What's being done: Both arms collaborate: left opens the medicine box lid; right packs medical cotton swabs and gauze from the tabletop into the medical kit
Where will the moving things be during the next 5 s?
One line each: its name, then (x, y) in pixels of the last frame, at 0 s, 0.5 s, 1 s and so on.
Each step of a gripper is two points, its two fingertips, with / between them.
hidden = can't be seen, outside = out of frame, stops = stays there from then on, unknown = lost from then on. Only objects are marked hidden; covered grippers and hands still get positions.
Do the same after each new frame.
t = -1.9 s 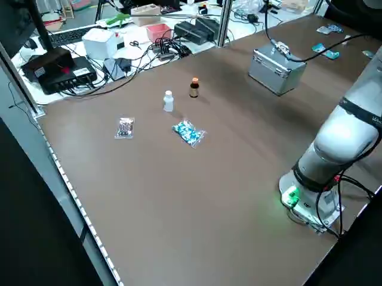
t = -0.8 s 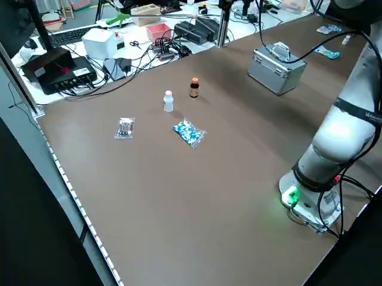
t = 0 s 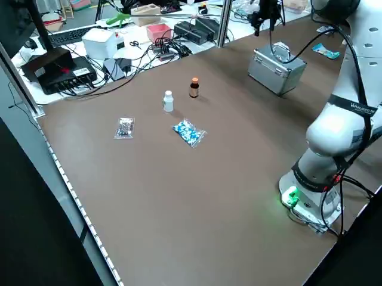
left gripper: (257, 36)/(272, 30) (264, 42)/(277, 37) (272, 48)/(282, 44) (278, 52)/(286, 49) (279, 52)/(285, 49) (280, 52)/(284, 50) (280, 52)/(283, 51) (279, 51)/(282, 50) (277, 49)/(280, 48) (275, 47)/(278, 46) (273, 47)/(276, 46)

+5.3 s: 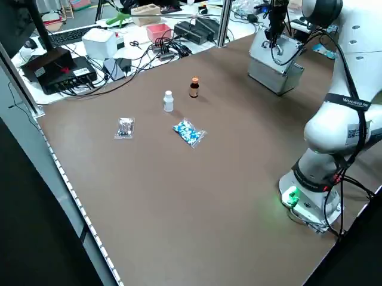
left gripper: (271, 48)/(274, 46) (261, 49)/(266, 46) (251, 50)/(258, 46) (244, 51)/(252, 46) outside outside outside (209, 7)/(229, 4) stops
right gripper: (283, 51)/(299, 58) (282, 50)/(298, 58) (282, 50)/(298, 58) (282, 50)/(298, 57) (283, 47)/(299, 54) (284, 44)/(301, 51) (285, 43)/(302, 49) outside outside outside outside

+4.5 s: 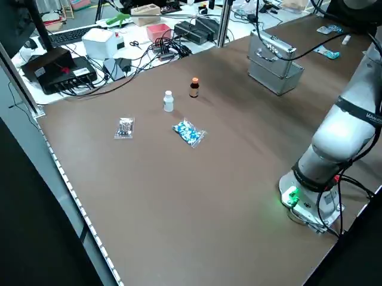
right gripper: outside outside outside outside outside outside outside (325, 30)/(335, 27) (325, 37)/(333, 35) (323, 50)/(330, 48) (321, 47)/(327, 45)

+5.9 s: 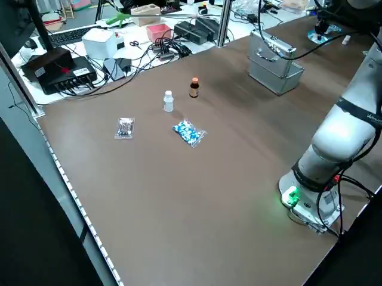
blue cotton swab packet: (319, 38) (308, 45) (297, 53) (288, 58) hidden hidden hidden hidden hidden hidden hidden
right gripper: (318, 38)/(321, 36) (306, 44)/(309, 43) (294, 51)/(297, 50) (284, 54)/(288, 54) (278, 46)/(288, 48) (278, 42)/(289, 43) (282, 40)/(291, 38) (282, 41)/(290, 38) (280, 45)/(287, 42) (278, 48)/(284, 46) (279, 46)/(284, 43)

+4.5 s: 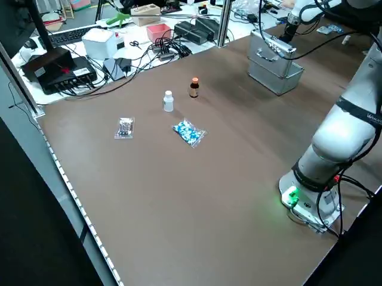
right gripper: (278, 48)/(284, 46) (279, 46)/(284, 43) (279, 43)/(284, 40) (280, 41)/(285, 39) (279, 45)/(287, 46) (282, 43)/(292, 45) (296, 18)/(305, 18) outside outside outside outside

